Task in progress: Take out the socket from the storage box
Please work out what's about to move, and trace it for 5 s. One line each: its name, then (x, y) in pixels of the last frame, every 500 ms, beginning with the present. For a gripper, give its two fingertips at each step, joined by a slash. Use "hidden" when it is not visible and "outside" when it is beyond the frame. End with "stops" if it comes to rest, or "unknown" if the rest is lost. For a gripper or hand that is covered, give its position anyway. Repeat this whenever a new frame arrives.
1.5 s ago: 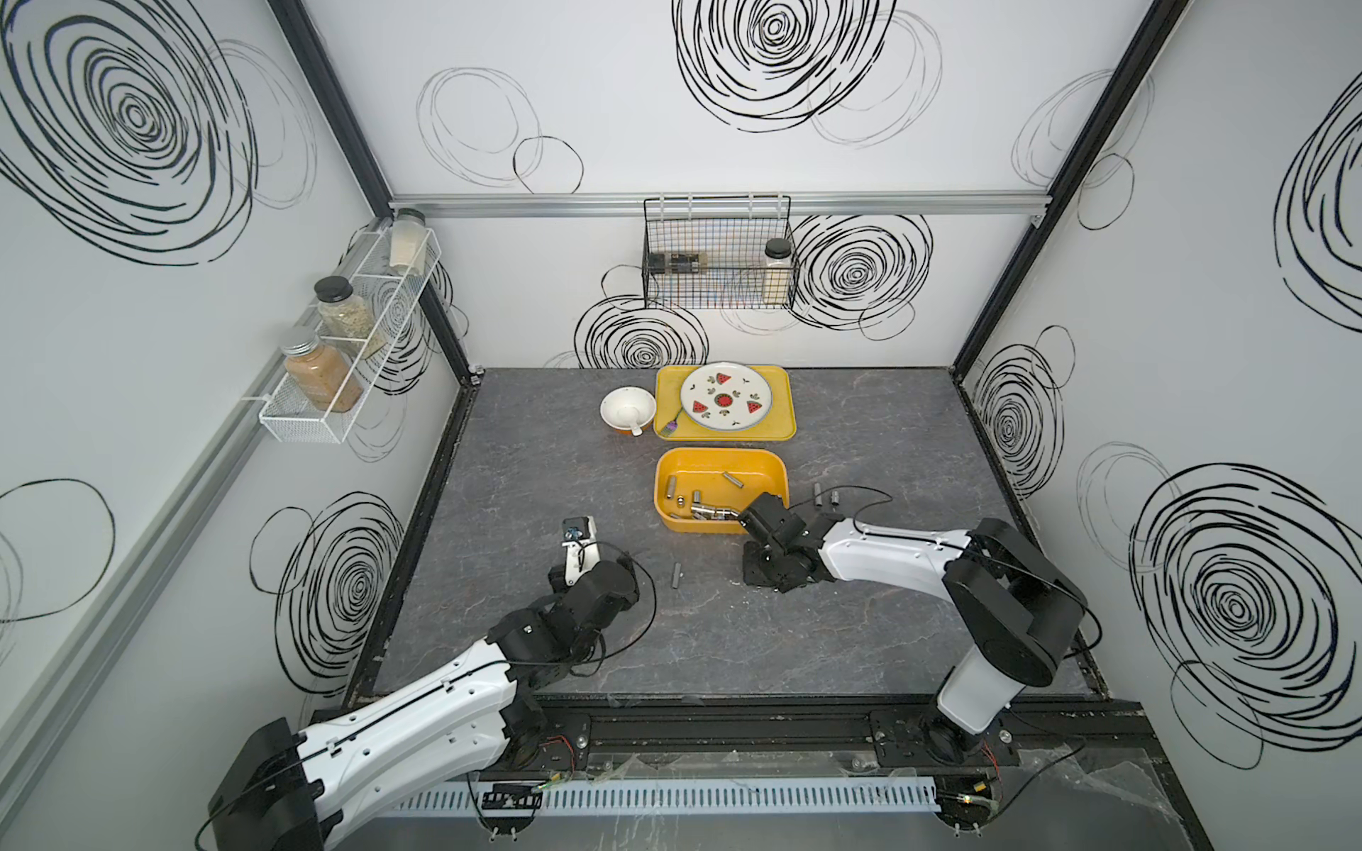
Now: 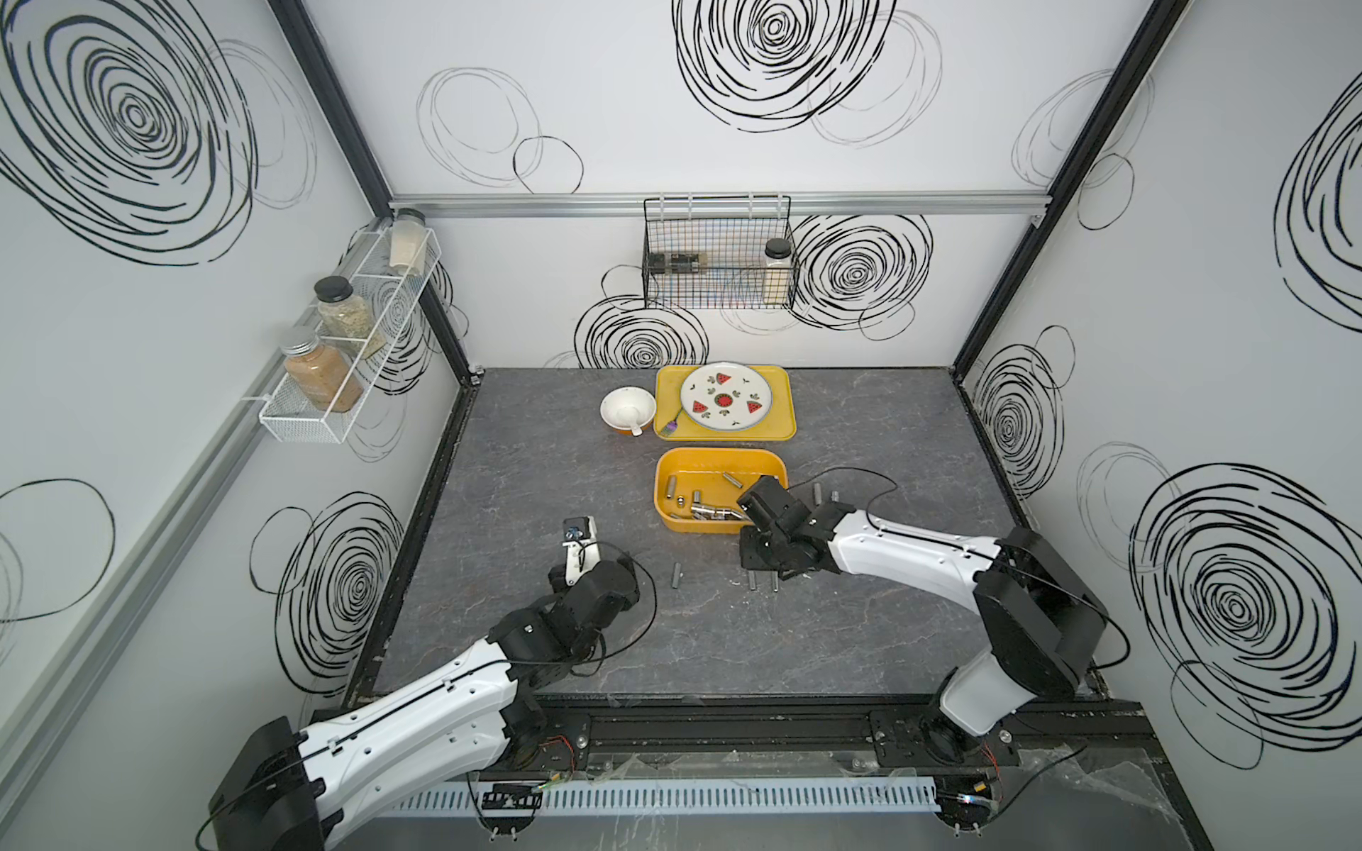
robot's left gripper: (582, 562)/(627, 555) (636, 513)/(678, 509) (678, 477)/(709, 475) (671, 478)/(696, 478) (670, 486)/(692, 484) (679, 483)/(689, 482) (683, 464)/(693, 463) (657, 468)/(668, 466) (619, 523)/(630, 521) (626, 526)/(636, 525) (626, 530)/(644, 527)
robot's right gripper: (744, 554)/(757, 554) (777, 518)/(791, 517) (795, 526)/(810, 525) (793, 531)/(808, 530) (790, 534)/(805, 533) stops

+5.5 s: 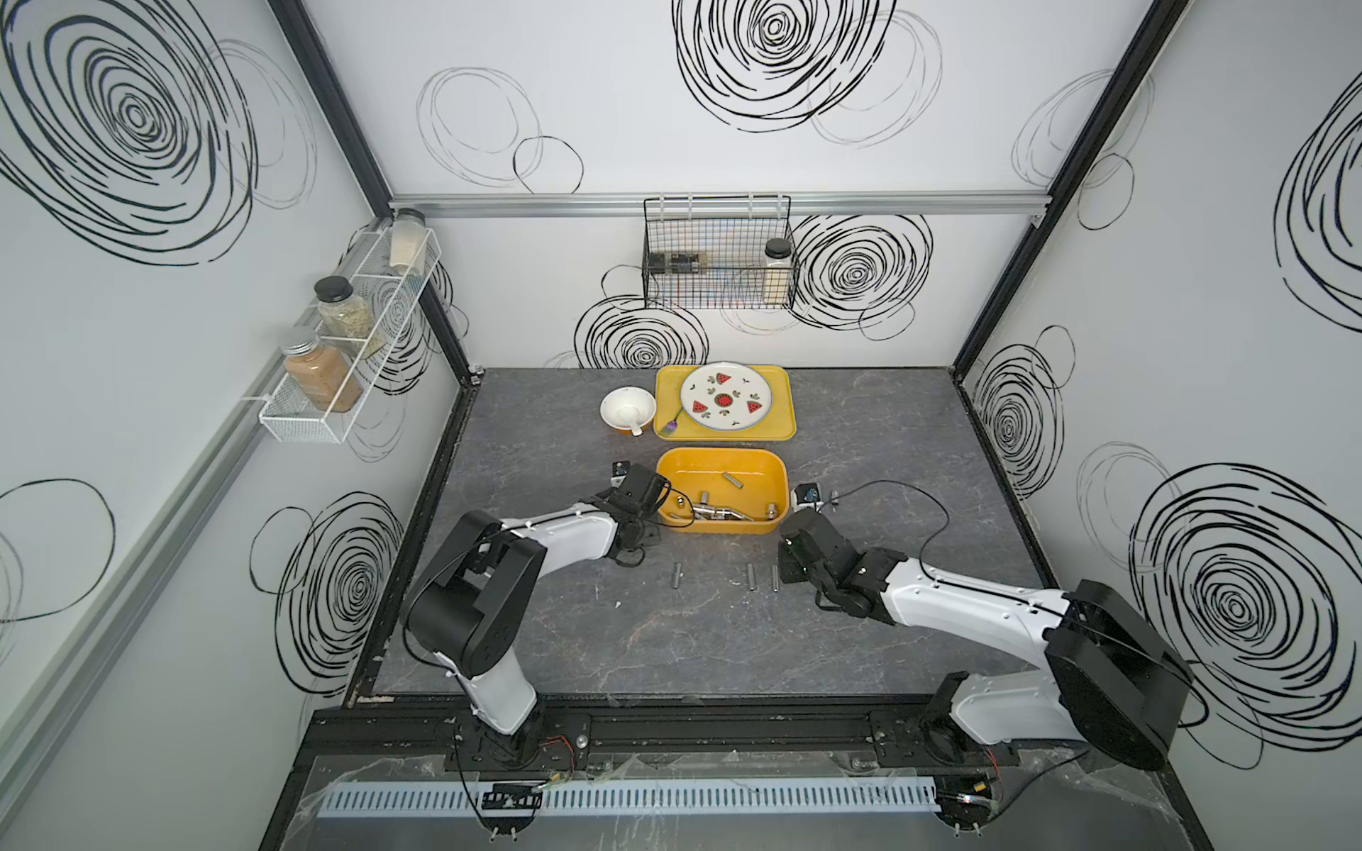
robot's left gripper: (624, 530)/(645, 527) (614, 499)/(645, 491) (615, 520)/(648, 514) (601, 528)/(637, 523) (598, 527)/(635, 521) (598, 527)/(634, 521) (595, 526)/(632, 520) (592, 526)/(629, 520) stops
robot's right gripper: (785, 544)/(798, 543) (777, 524)/(792, 522) (722, 472)/(744, 465) (721, 477)/(740, 470) (726, 480)/(736, 476) (724, 482)/(728, 481) (719, 450)/(724, 450) (729, 499)/(734, 500) (754, 544)/(759, 545) (790, 581)/(795, 582) (788, 576)/(793, 577)

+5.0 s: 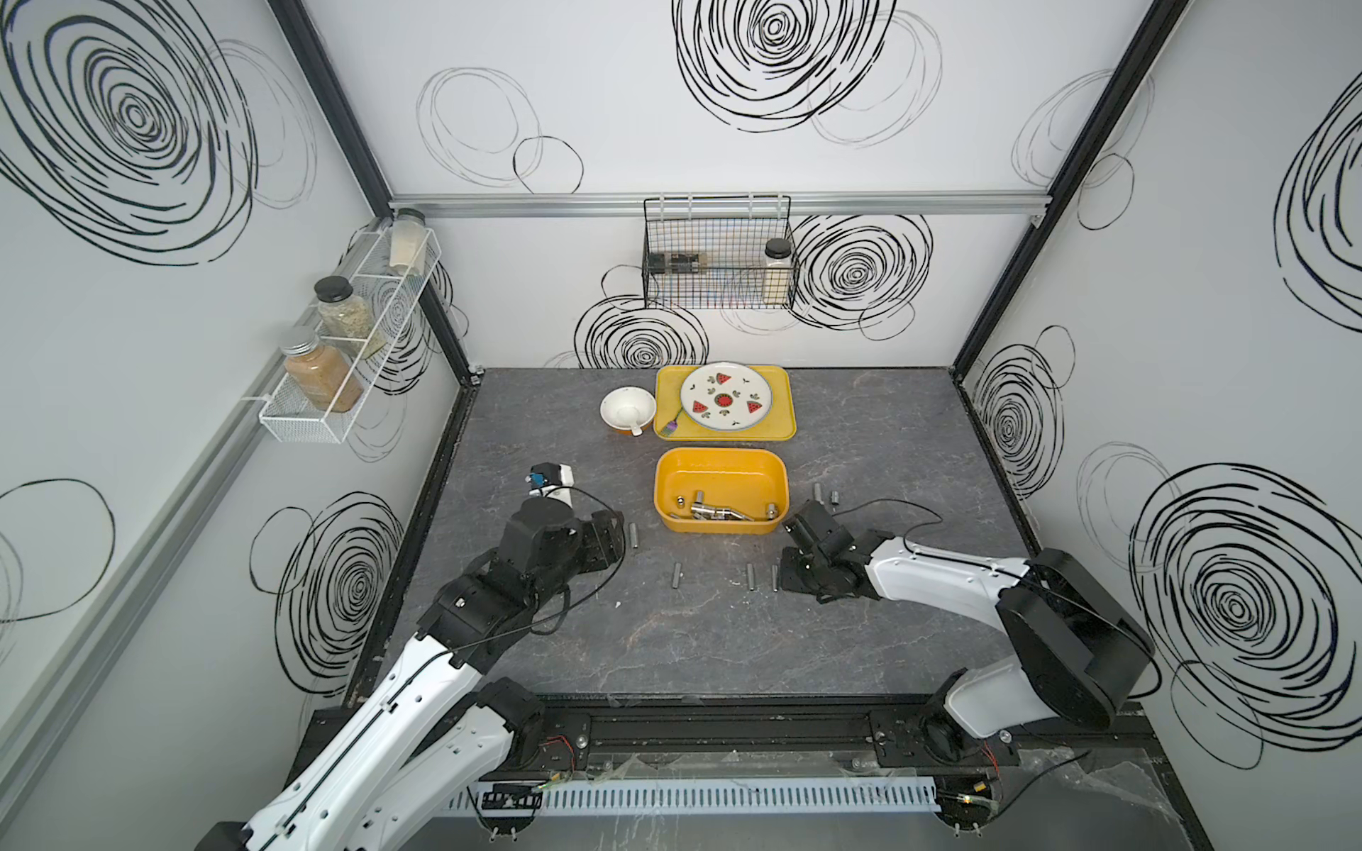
robot's right gripper: (788, 576)/(793, 577) (785, 574)/(792, 575) (784, 574)/(794, 576) (783, 574)/(794, 576) (789, 564)/(803, 566) (789, 538)/(807, 540) (771, 490)/(791, 492) (778, 493)/(791, 494) stops

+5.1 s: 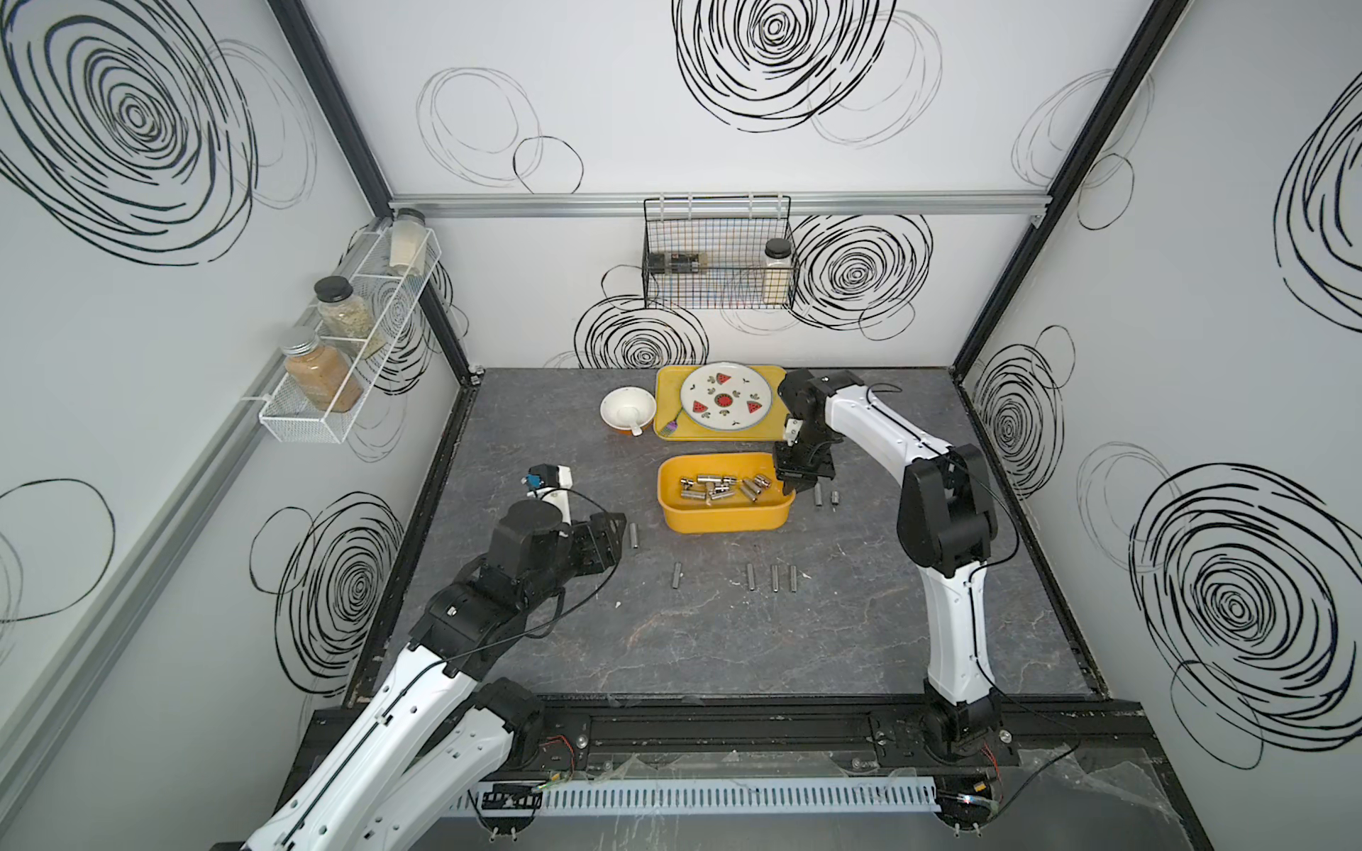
robot's right gripper: (786, 494)/(789, 494) (786, 493)/(788, 493) (785, 498)/(788, 499) (784, 503)/(787, 504) (783, 513)/(788, 514) (788, 499)/(800, 501) (757, 472)/(774, 474) (741, 476)/(774, 483) (747, 483)/(772, 489) stops

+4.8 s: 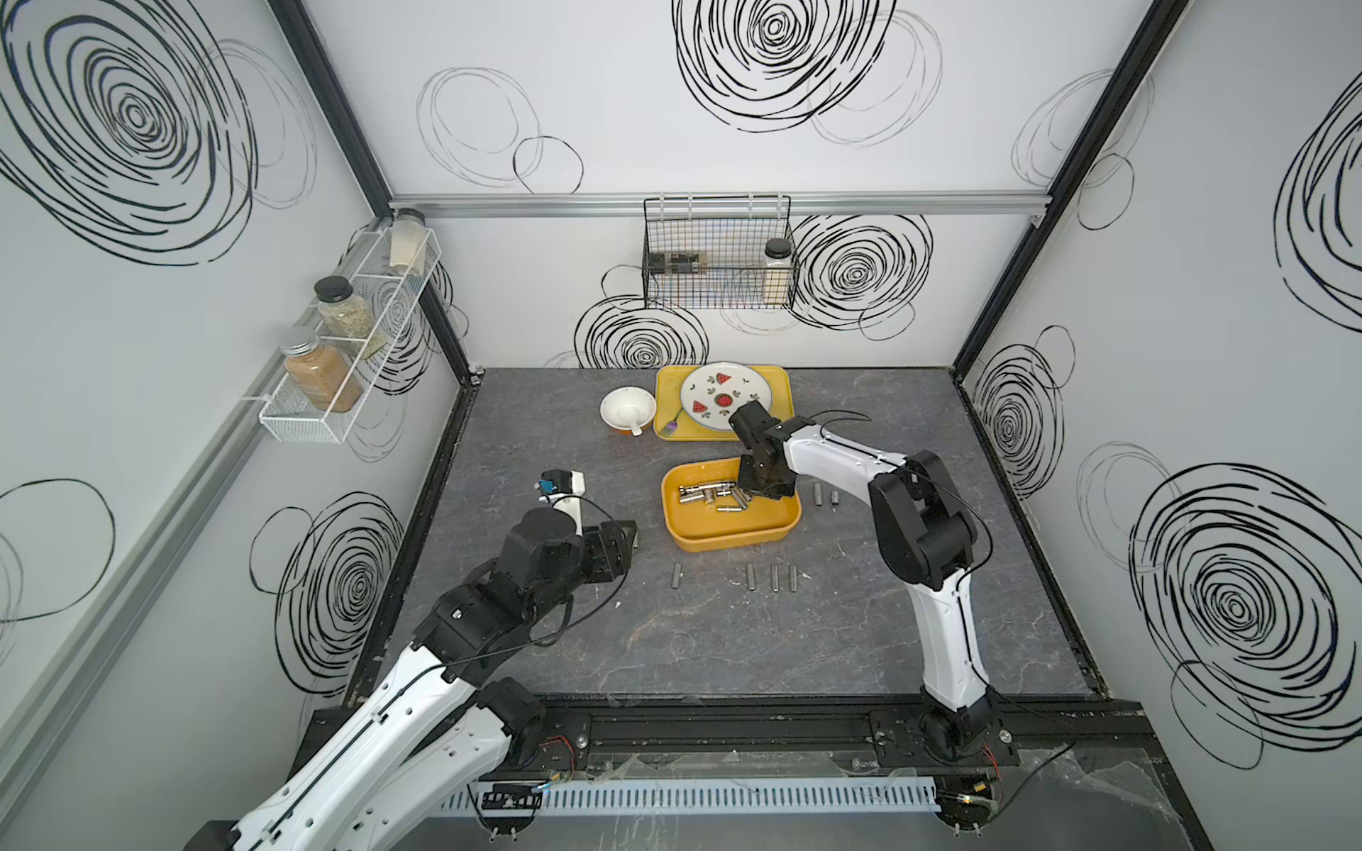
robot's right gripper: (757, 488)/(767, 489) (752, 476)/(775, 478) (753, 480)/(773, 481) (755, 479)/(770, 480) (754, 477)/(769, 477) (776, 447)/(791, 448) (846, 494)/(861, 497) stops

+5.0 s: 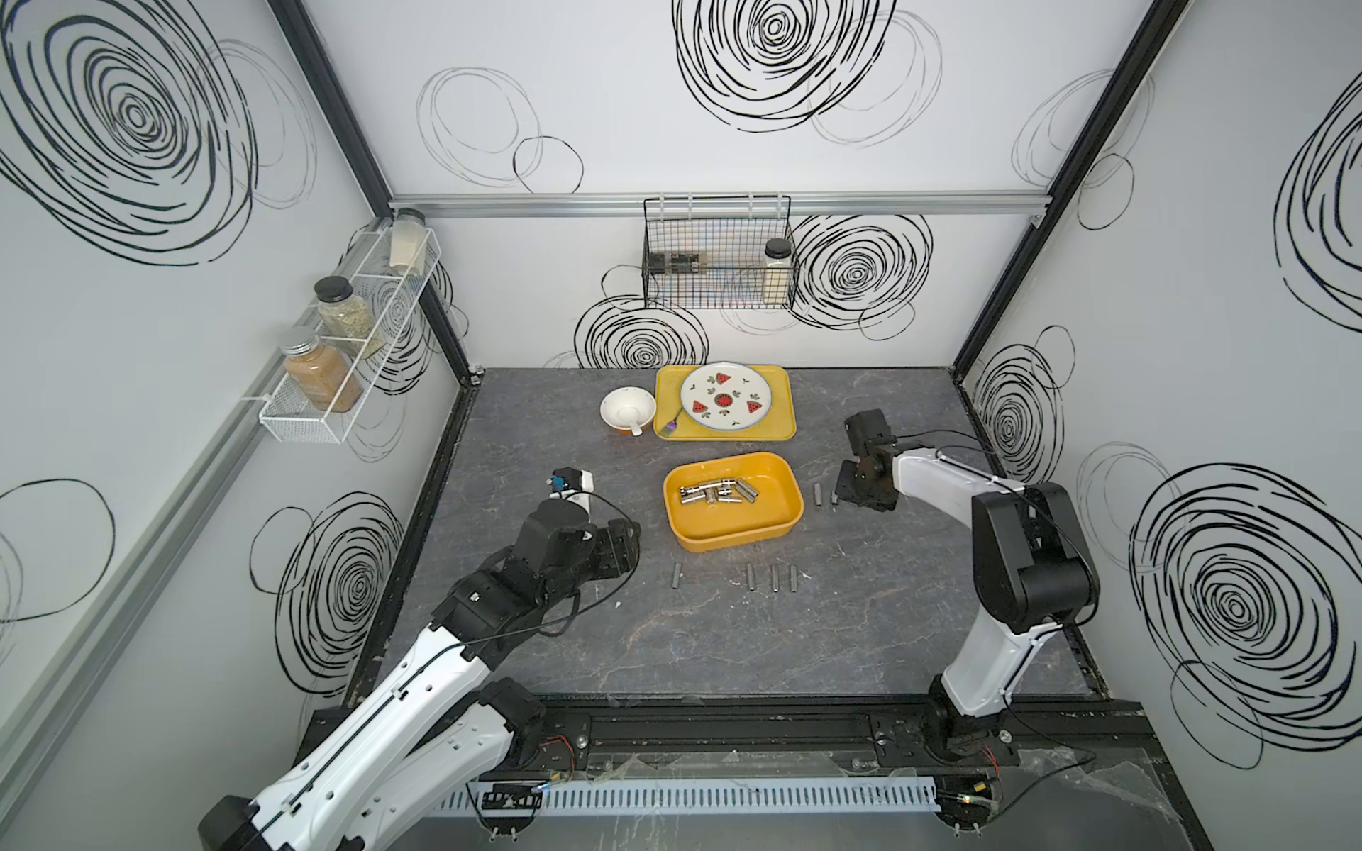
robot's left gripper: (602, 533)/(638, 527) (601, 533)/(637, 527) (617, 522)/(653, 517) (682, 496)/(713, 498) (684, 489)/(710, 491) (685, 492)/(709, 494) (693, 496)/(717, 499) (690, 506)/(715, 508) (684, 505)/(710, 506) (678, 504)/(696, 504) (674, 503)/(691, 502)
robot's right gripper: (849, 491)/(869, 497) (868, 442)/(898, 452) (874, 453)/(918, 475) (841, 484)/(870, 495) (820, 495)/(848, 505) stops

